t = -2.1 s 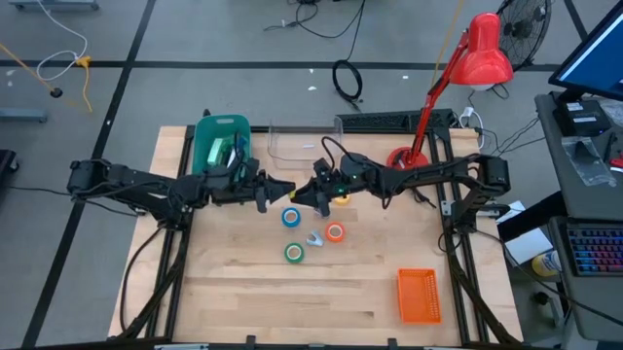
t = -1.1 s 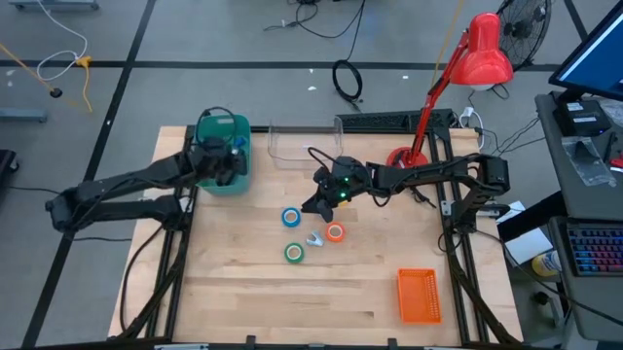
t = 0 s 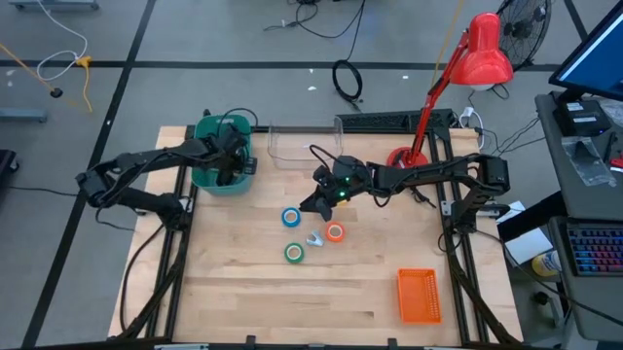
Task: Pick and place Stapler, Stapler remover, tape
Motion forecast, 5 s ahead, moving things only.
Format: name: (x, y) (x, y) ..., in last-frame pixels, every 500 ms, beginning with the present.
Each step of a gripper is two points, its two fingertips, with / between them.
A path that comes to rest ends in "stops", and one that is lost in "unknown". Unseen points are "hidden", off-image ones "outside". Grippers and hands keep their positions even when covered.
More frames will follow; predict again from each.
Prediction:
robot's left gripper: (240, 165)/(243, 166) (242, 166)/(246, 166) (239, 165)/(250, 167) (246, 147)/(253, 150) (240, 153)/(243, 162) (237, 167)/(238, 178) (235, 180)/(235, 192) (235, 188)/(235, 200) stops
robot's right gripper: (299, 208)/(300, 205) (299, 208)/(300, 204) (298, 207)/(299, 204) (301, 213)/(302, 209) (300, 211)/(300, 208) (310, 188)/(311, 183) (340, 186)/(342, 181) (353, 194)/(355, 190) (368, 186)/(369, 182) (373, 182)/(374, 178) (365, 199)/(365, 194)

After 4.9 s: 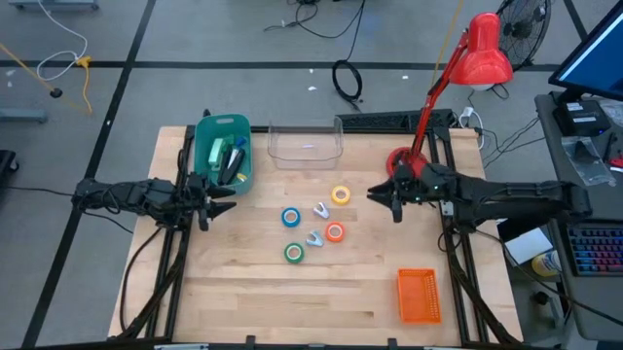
robot's right gripper: (367, 195)/(368, 190) (357, 203)/(358, 198) (350, 207)/(351, 201) (345, 208)/(347, 198) (343, 210)/(345, 198) (342, 206)/(344, 194) (342, 204)/(344, 193) (337, 199)/(338, 188) (339, 206)/(340, 195) (340, 210)/(339, 199) (340, 201)/(340, 199)

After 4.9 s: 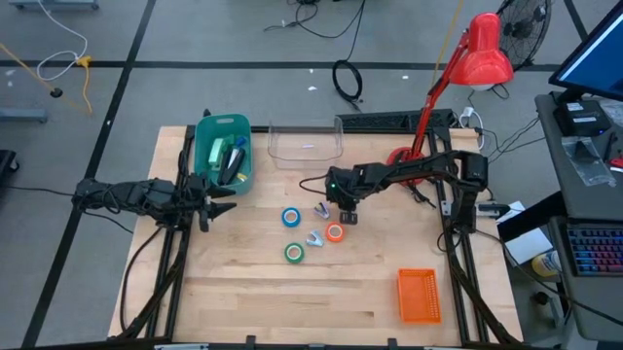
yellow tape roll: hidden hidden (349, 189) (352, 211) (351, 213) (336, 177) (328, 148) (325, 128) (324, 133) (323, 138) (323, 141)
robot's right gripper: (340, 203)/(340, 201) (341, 191)/(342, 189) (349, 197)/(349, 195) (354, 219)/(354, 218) (353, 221)/(353, 219) (335, 184)/(336, 182) (325, 154)/(326, 152) (320, 136)/(321, 134) (317, 135)/(318, 134) (317, 143)/(318, 142) (320, 144)/(321, 143)

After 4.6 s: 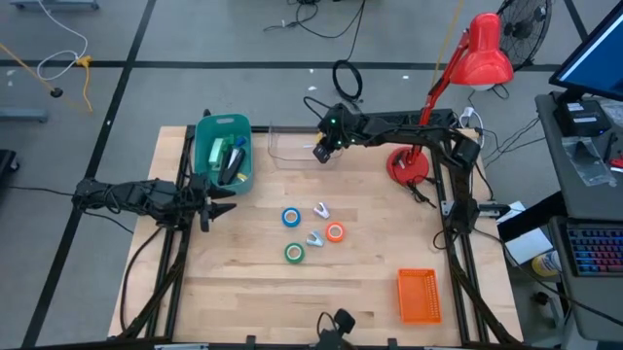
yellow tape roll: (323, 139) (323, 141) (323, 144) (323, 145) (323, 146) (323, 147) (323, 150) (323, 153) stops
robot's right gripper: (317, 144)/(319, 143) (319, 146)/(320, 145) (319, 149)/(320, 148) (317, 151)/(319, 149) (317, 153)/(319, 150) (319, 154)/(321, 150) (318, 154)/(322, 149) (313, 145)/(317, 139) (329, 183)/(331, 174) (361, 179)/(362, 175) (383, 179)/(383, 177)

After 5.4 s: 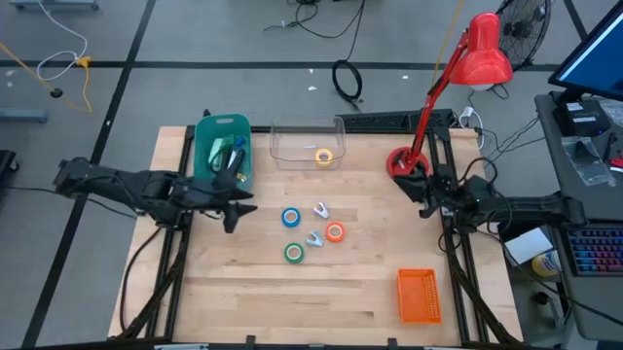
blue tape roll: (291, 217) (291, 217) (291, 217) (291, 217) (291, 217) (291, 217) (291, 217) (290, 217) (285, 197) (288, 187) (294, 180)
robot's left gripper: (254, 196)/(258, 207) (271, 192)/(277, 204) (277, 200)/(283, 211) (289, 188)/(295, 199) (286, 186)/(295, 195) (285, 198)/(294, 206) (283, 206)/(290, 215) (286, 210)/(288, 213) (279, 194)/(280, 196) (301, 171)/(301, 173) (291, 182)/(289, 184)
robot's right gripper: (394, 177)/(394, 176) (394, 181)/(393, 180) (382, 200)/(382, 200) (380, 205)/(380, 205) (380, 205)/(380, 205) (380, 205)/(380, 205) (380, 204)/(380, 204) stops

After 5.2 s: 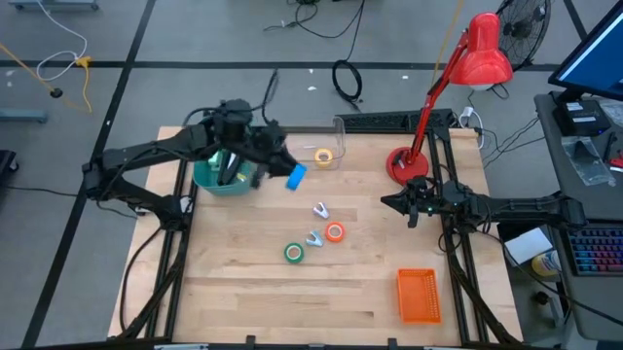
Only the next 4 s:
blue tape roll: (296, 177) (295, 145) (295, 141) (296, 145) (296, 149) stops
robot's left gripper: (303, 171)/(302, 173) (293, 136)/(295, 138) (292, 124)/(294, 126) (292, 135)/(293, 137) (292, 143)/(293, 144) (291, 144)/(293, 146) (290, 143)/(293, 146) (287, 132)/(292, 138) (283, 146)/(287, 155)

